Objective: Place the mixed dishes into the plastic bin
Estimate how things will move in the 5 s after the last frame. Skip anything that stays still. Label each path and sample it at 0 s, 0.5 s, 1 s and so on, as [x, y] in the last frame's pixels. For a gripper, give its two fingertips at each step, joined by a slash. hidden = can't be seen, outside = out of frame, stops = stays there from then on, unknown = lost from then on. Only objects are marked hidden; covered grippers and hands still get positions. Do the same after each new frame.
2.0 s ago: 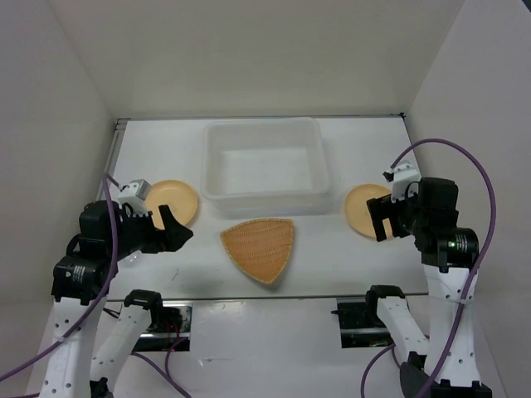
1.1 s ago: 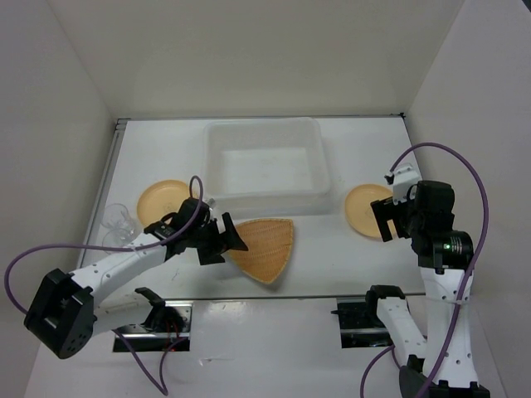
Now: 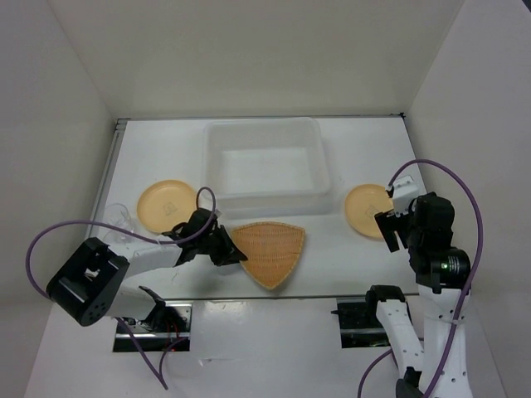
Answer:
triangular woven basket tray: [268, 253] [270, 216] [278, 154] [281, 153] [280, 161] stops
robot's left gripper: [245, 259]/[245, 259] [243, 227]/[243, 227] [262, 161]/[262, 161] [270, 160]/[270, 160] [263, 182]/[276, 166] [249, 143]/[273, 128] [205, 156]/[237, 153] [200, 161]/[232, 160] [199, 173]/[231, 171] [200, 178]/[232, 174] [198, 189]/[228, 184]
robot's right gripper: [395, 231]/[429, 219] [397, 218]/[434, 213] [393, 206]/[431, 203] [390, 206]/[428, 203] [388, 204]/[426, 200] [385, 183]/[418, 178] [381, 205]/[408, 195] [383, 191]/[405, 175] [389, 212]/[412, 204] [390, 213]/[405, 210] [395, 211]/[395, 211]

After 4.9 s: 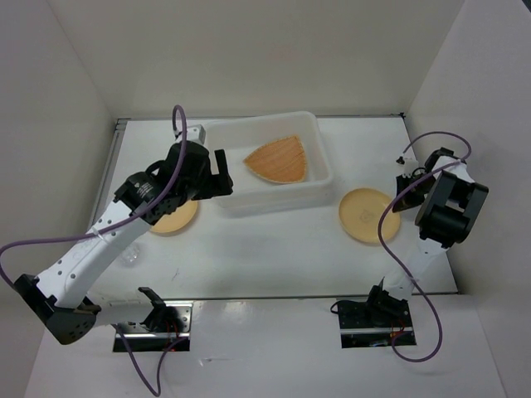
round tan plate: [369, 216] [386, 174] [309, 152] [276, 149] [281, 156] stops
robot's left gripper: [200, 186]/[231, 182] [190, 194]/[220, 188] [182, 199]/[212, 191] [160, 218]/[188, 204] [160, 228]/[188, 212] [165, 224]/[193, 210] [168, 211]/[193, 199] [163, 211]/[186, 199] [143, 203]/[166, 190] [139, 221]/[161, 205] [149, 233]/[169, 217]
robot's right gripper: [394, 211]/[394, 211] [415, 168]/[415, 168] [329, 110]/[329, 110] [297, 140]/[297, 140] [295, 138]/[304, 131] [306, 126]/[324, 113] [343, 188]/[362, 180] [360, 212]/[382, 206] [366, 205]/[389, 201] stops

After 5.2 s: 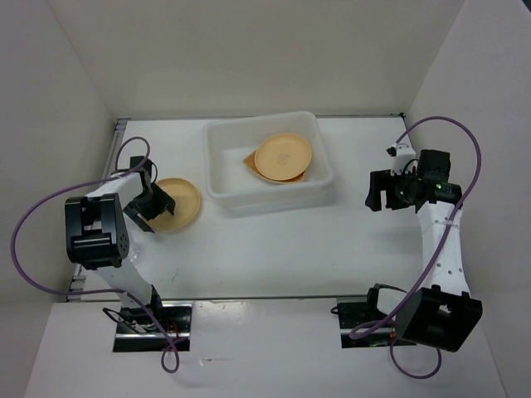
round tan plate: [170, 204] [181, 191] [177, 159] [240, 115] [287, 146] [286, 156] [284, 154] stops
clear plastic cup: [119, 221] [117, 221] [114, 221] hidden [112, 220] [112, 220] [112, 220] [112, 220] [112, 220] [112, 219] [116, 199]
robot's left gripper: [154, 231]/[171, 215] [166, 212]/[166, 212] [135, 170]/[135, 170] [204, 125]/[204, 125] [259, 156]/[259, 156] [262, 165]/[262, 165] [237, 161]/[259, 150] [116, 164]/[141, 145] [101, 211]/[125, 193] [113, 220]/[131, 207] [121, 188]/[121, 188]

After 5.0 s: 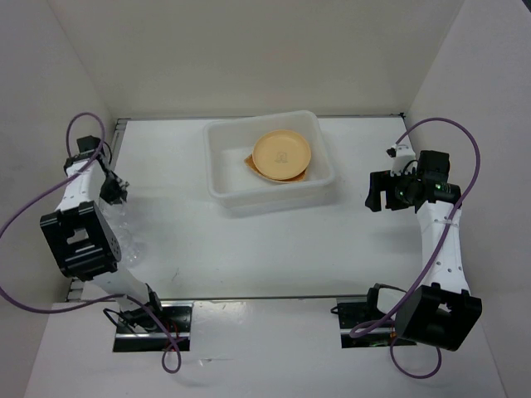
clear plastic cup: [114, 210] [159, 126] [228, 148] [231, 165] stops
clear plastic cup: [121, 246] [121, 246] [121, 246] [121, 246] [121, 246] [121, 246] [121, 246] [121, 246] [126, 235] [138, 208] [200, 150]
robot's left gripper: [123, 201]/[123, 201] [178, 71]/[178, 71] [240, 143]/[240, 143] [242, 163]/[242, 163] [216, 143]/[241, 141] [136, 191]/[165, 178] [117, 233]/[141, 215] [124, 233]/[147, 215] [132, 231]/[144, 222] [147, 200]/[147, 200] [231, 130]/[231, 130]

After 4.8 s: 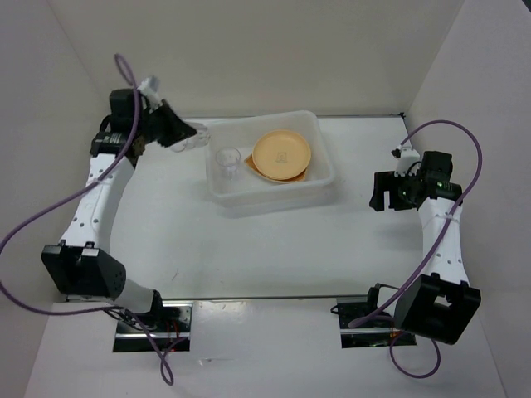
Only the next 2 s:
clear plastic cup: [188, 137] [217, 169] [227, 178] stops
robot's left gripper: [195, 132]/[195, 132] [238, 173]/[238, 173] [237, 180]/[238, 180] [218, 171]/[237, 175] [148, 144]/[181, 138]

